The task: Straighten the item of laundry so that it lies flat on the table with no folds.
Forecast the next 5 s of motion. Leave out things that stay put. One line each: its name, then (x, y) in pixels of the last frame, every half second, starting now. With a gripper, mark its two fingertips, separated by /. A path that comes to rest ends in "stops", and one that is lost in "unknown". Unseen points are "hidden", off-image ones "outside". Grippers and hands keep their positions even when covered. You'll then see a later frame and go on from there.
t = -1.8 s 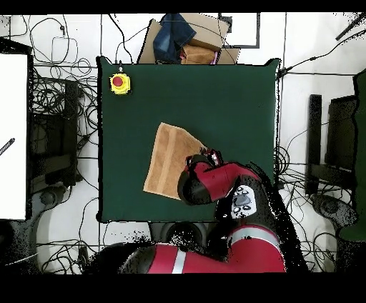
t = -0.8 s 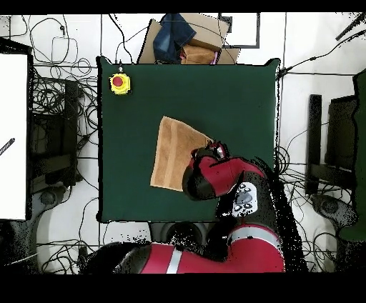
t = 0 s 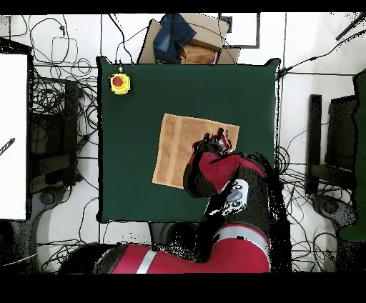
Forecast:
gripper: (210, 133)/(220, 129) (214, 134)/(224, 129) (220, 138)/(230, 134) (204, 136)/(214, 132) (185, 134)/(195, 131) (192, 139)/(201, 136) (191, 143)/(201, 141) (182, 142)/(191, 140) (182, 139)/(191, 138) (178, 136)/(187, 135) (171, 137)/(180, 136)

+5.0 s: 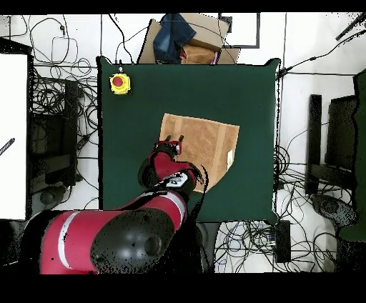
gripper: (170, 137)/(179, 136) (163, 139)/(173, 139) (156, 138)/(166, 139) (150, 141)/(159, 141) (147, 147)/(156, 147) (148, 147)/(157, 146) (150, 147)/(159, 146) (154, 147)/(163, 146) (159, 148)/(168, 148) stops

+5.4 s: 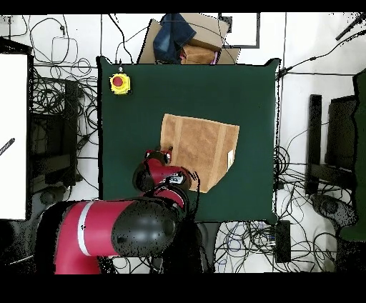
tan towel: (194, 152) (194, 152) (195, 152) (195, 152) (195, 152) (194, 152) (194, 152) (194, 152) (193, 152) (189, 151) (183, 151)
gripper: (160, 148)/(169, 147) (160, 147)/(169, 147) (160, 147)/(169, 147) (160, 147)/(169, 146) (159, 147)/(168, 146) (164, 146)/(164, 146) (164, 146)/(164, 146) (164, 146)/(164, 146) (162, 146)/(162, 146) (158, 145)/(159, 145) (151, 144)/(151, 144)

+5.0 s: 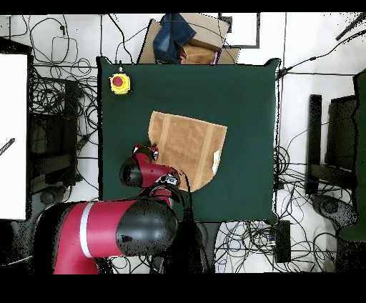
tan towel: (182, 151) (181, 151) (175, 151) (165, 150) (162, 149) (160, 148) (154, 148) (151, 147) stops
gripper: (151, 144)/(151, 144) (150, 144)/(150, 144) (144, 143)/(144, 143) (133, 142)/(133, 142) (132, 141)/(132, 141) (128, 139)/(128, 139) (122, 141)/(122, 141) (120, 139)/(120, 139) (116, 138)/(124, 140) (117, 137)/(126, 140) (121, 142)/(130, 144)

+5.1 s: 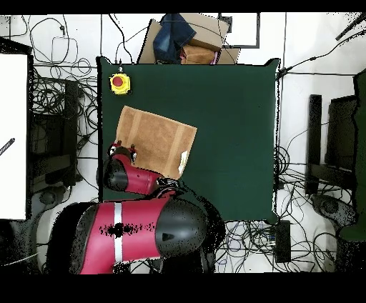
gripper: (121, 142)/(130, 144) (142, 142)/(152, 144) (157, 151)/(166, 153) (162, 166)/(171, 167) (167, 169)/(176, 170) (172, 164)/(181, 166) (176, 162)/(185, 163) (178, 160)/(187, 162) stops

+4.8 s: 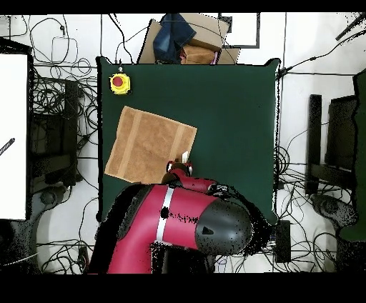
tan towel: (151, 150) (151, 150) (151, 150) (152, 150) (153, 151) (158, 152) (162, 152) (167, 153) (170, 153) (173, 153) (178, 154)
gripper: (177, 160)/(186, 161) (178, 160)/(186, 160) (181, 160)/(181, 160) (181, 160)/(181, 160) (183, 160)/(183, 160) (187, 161)/(187, 161) (192, 158)/(192, 158) (198, 156)/(198, 156) (202, 157)/(202, 157) (204, 156)/(204, 156) (212, 158)/(212, 158)

